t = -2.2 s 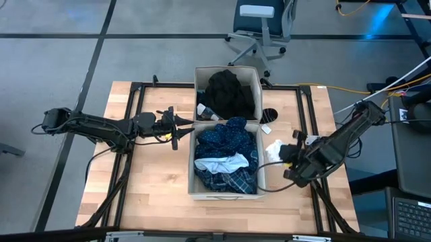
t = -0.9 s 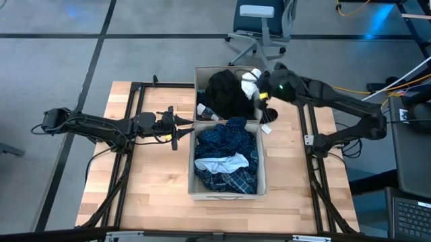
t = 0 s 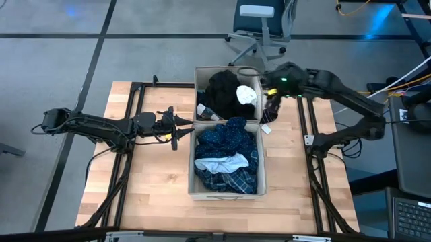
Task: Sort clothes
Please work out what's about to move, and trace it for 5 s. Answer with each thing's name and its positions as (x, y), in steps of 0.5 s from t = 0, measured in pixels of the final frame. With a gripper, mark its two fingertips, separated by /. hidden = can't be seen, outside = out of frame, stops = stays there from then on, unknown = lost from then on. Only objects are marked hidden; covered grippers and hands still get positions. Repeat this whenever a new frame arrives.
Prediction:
black striped sock: (269, 116) (269, 116) (269, 116) (267, 116) (266, 116) (268, 111) (263, 88) (245, 91) stops
robot's left gripper: (194, 125)/(194, 130) (194, 125)/(194, 130) (194, 125)/(194, 130) (194, 124)/(194, 130) (193, 124)/(194, 129) (193, 124)/(194, 129) (193, 124)/(194, 129) (193, 124)/(194, 129) (193, 124)/(194, 130) (191, 122)/(192, 128) (185, 120)/(186, 126)
robot's right gripper: (264, 93)/(270, 83) (278, 111)/(284, 103) (268, 114)/(276, 109) (258, 116)/(265, 111) (261, 117)/(263, 115) (271, 107)/(271, 107) (272, 83)/(273, 83) (246, 87)/(246, 86) (242, 88)/(243, 87) (248, 91)/(253, 82) (258, 118)/(260, 108)

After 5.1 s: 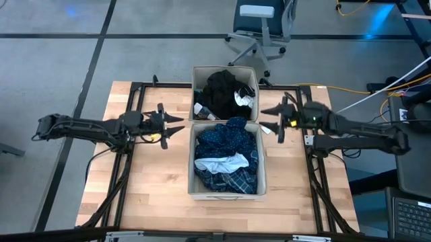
robot's left gripper: (184, 120)/(185, 126) (182, 124)/(183, 129) (182, 132)/(182, 132) (175, 131)/(175, 131) (170, 129)/(170, 129) stops
robot's right gripper: (259, 122)/(261, 112) (266, 134)/(266, 127) (268, 136)/(268, 135) (269, 137)/(269, 137) (271, 138)/(271, 138) (270, 134)/(270, 133) stops

